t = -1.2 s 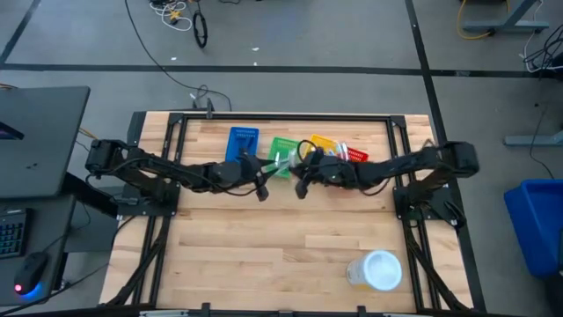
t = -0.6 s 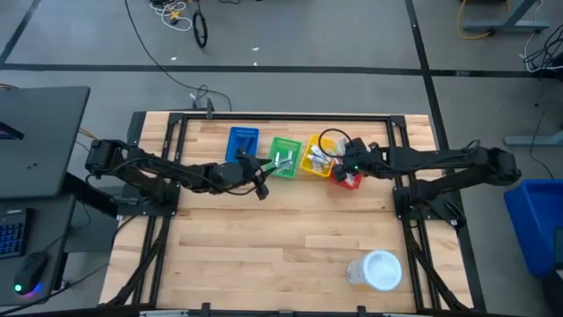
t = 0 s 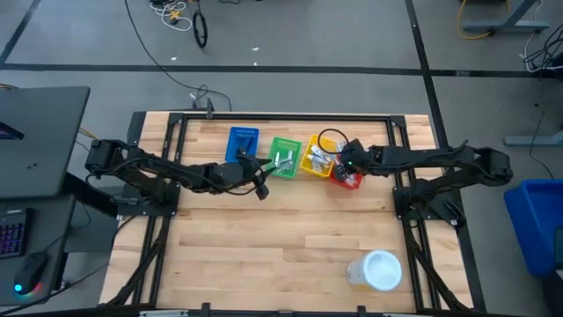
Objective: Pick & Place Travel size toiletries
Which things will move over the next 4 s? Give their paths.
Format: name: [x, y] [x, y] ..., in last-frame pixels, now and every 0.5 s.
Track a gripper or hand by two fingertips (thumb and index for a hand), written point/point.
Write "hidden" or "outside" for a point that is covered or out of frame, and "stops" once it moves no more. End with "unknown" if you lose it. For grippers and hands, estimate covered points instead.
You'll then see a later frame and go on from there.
human hand: outside outside outside outside [6, 263]/[18, 268] [18, 261]/[31, 266] [26, 260]/[40, 265] stops
robot's left gripper: [272, 161]/[276, 167] [272, 161]/[276, 167] [259, 157]/[260, 158] [215, 149]/[215, 150] [206, 159]/[206, 159] [214, 168]/[214, 169] [218, 172]/[218, 172] [218, 174]/[218, 176] [218, 175]/[218, 177]
robot's right gripper: [344, 162]/[346, 162] [340, 162]/[348, 157] [329, 153]/[330, 152] [336, 173]/[336, 173] [354, 174]/[354, 173] [363, 179]/[363, 179] [360, 185]/[360, 185] [357, 190]/[357, 190] [355, 191]/[355, 190]

